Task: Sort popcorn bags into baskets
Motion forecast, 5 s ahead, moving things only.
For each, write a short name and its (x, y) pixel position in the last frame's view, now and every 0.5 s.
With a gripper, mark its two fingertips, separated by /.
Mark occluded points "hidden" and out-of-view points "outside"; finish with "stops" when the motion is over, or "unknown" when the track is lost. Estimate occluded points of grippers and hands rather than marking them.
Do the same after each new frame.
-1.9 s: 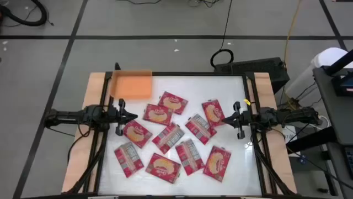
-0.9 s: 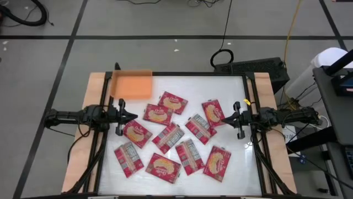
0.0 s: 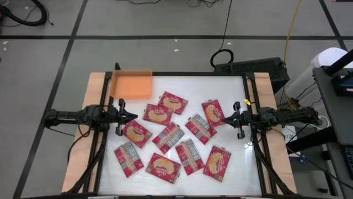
robot's left gripper: (138, 116)/(138, 117) (138, 116)/(138, 117) (138, 116)/(138, 117) (138, 116)/(138, 117) (138, 115)/(137, 116) (138, 115)/(137, 116) (129, 108)/(129, 109) (127, 98)/(127, 99) (142, 111)/(142, 113) (148, 118)/(148, 120) (147, 116)/(149, 124)
robot's right gripper: (221, 122)/(221, 122) (221, 122)/(221, 122) (221, 122)/(221, 122) (221, 122)/(221, 122) (221, 122)/(221, 122) (221, 122)/(221, 122) (221, 122)/(221, 122) (223, 119)/(223, 118) (222, 121)/(222, 121) (215, 115)/(215, 115) (199, 119)/(199, 119)

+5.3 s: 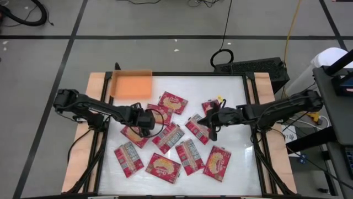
red popcorn bag: (158, 114) (158, 114) (158, 113) (162, 109) (163, 112) (163, 112) (165, 112) (167, 112) stops
robot's left gripper: (145, 115)/(147, 123) (142, 111)/(146, 120) (147, 116)/(148, 117) (153, 116)/(153, 117) (155, 115)/(155, 116) (146, 115)/(151, 124) (148, 117)/(152, 124) (154, 120)/(154, 120) (158, 119)/(158, 119) stops
robot's right gripper: (198, 123)/(198, 123) (197, 127)/(197, 124) (195, 126)/(195, 123) (189, 122)/(190, 120) (182, 127)/(184, 122) (182, 132)/(184, 124) (182, 132)/(183, 124) (180, 128)/(181, 121) (176, 115)/(180, 108) (172, 109)/(173, 103) (165, 108)/(166, 100)

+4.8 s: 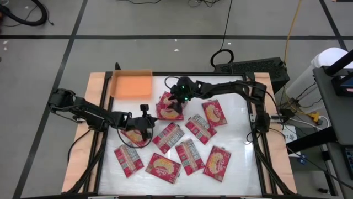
red popcorn bag: (169, 111) (169, 111) (170, 110) (171, 111) (171, 111) (172, 112) (176, 109) (178, 107) (178, 105) (178, 106) (174, 106)
robot's left gripper: (158, 118)/(158, 118) (158, 118)/(158, 118) (157, 115)/(157, 115) (160, 114)/(160, 114) (159, 108)/(159, 108) (157, 103)/(159, 106) (157, 105)/(162, 112) (168, 102)/(170, 110) (171, 102)/(171, 103) (175, 100)/(177, 106) (172, 103)/(172, 103)
robot's right gripper: (166, 107)/(167, 100) (165, 110)/(166, 104) (167, 106)/(168, 102) (171, 109)/(170, 102) (172, 109)/(172, 107) (175, 108)/(175, 108) (182, 105)/(182, 105) (184, 107)/(184, 107) (184, 104)/(184, 104) (184, 105)/(184, 105) (184, 107)/(185, 106)

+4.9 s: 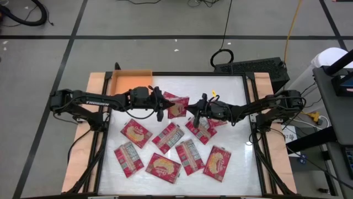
red popcorn bag: (178, 108) (160, 98) (142, 87) (128, 80) (128, 83) (129, 85) (131, 87) (132, 88) (132, 88) (134, 86) (140, 79)
robot's left gripper: (174, 103)/(174, 104) (147, 87)/(147, 87) (132, 75)/(132, 75) (127, 74)/(127, 74) (127, 77)/(127, 77) (124, 76)/(126, 77) (128, 76)/(132, 78) (139, 84)/(141, 85) (141, 82)/(146, 88) (145, 84)/(145, 85) (141, 70)/(141, 70)
robot's right gripper: (184, 107)/(184, 107) (186, 113)/(188, 107) (188, 122)/(189, 116) (190, 124)/(191, 118) (190, 125)/(192, 119) (190, 125)/(192, 119) (190, 124)/(191, 119) (190, 124)/(191, 118) (190, 123)/(191, 117) (190, 123)/(191, 117) (178, 112)/(180, 106)

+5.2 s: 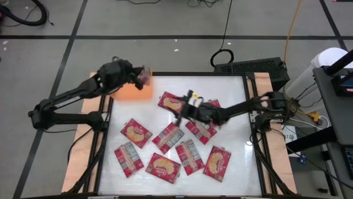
red popcorn bag: (144, 76) (154, 82) (154, 83) (158, 82) (156, 90) (149, 105) (150, 108) (150, 111) (140, 95) (130, 82) (129, 83)
robot's left gripper: (143, 68)/(143, 68) (154, 77)/(154, 77) (155, 78)/(155, 78) (157, 79)/(157, 79) (153, 81)/(154, 84) (139, 84)/(143, 93) (147, 105)/(147, 113) (149, 112)/(149, 113) (135, 85)/(135, 85) (128, 79)/(129, 79) (126, 79)/(128, 80)
robot's right gripper: (165, 105)/(169, 96) (152, 94)/(160, 85) (155, 94)/(157, 92) (155, 90)/(163, 83) (156, 93)/(157, 92) (155, 107)/(155, 107) (158, 116)/(158, 116) (158, 113)/(158, 111) (176, 114)/(177, 108) (177, 123)/(178, 118) (178, 124)/(179, 119)

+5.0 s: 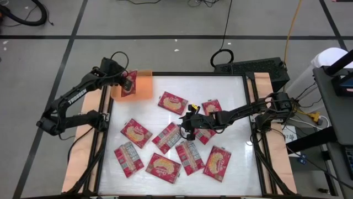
robot's left gripper: (126, 79)/(128, 80) (124, 80)/(128, 83) (127, 77)/(132, 80) (140, 84)/(141, 85) (139, 85)/(140, 86) (131, 84)/(132, 84) (129, 77)/(130, 78) (125, 79)/(125, 80) (132, 79)/(133, 79) (144, 88)/(145, 89) (155, 124)/(156, 125)
robot's right gripper: (178, 124)/(179, 119) (178, 125)/(178, 119) (177, 126)/(178, 120) (176, 125)/(176, 120) (176, 126)/(176, 121) (178, 127)/(178, 121) (178, 129)/(179, 124) (177, 133)/(177, 128) (177, 133)/(177, 127) (177, 133)/(177, 128) (181, 143)/(182, 138)

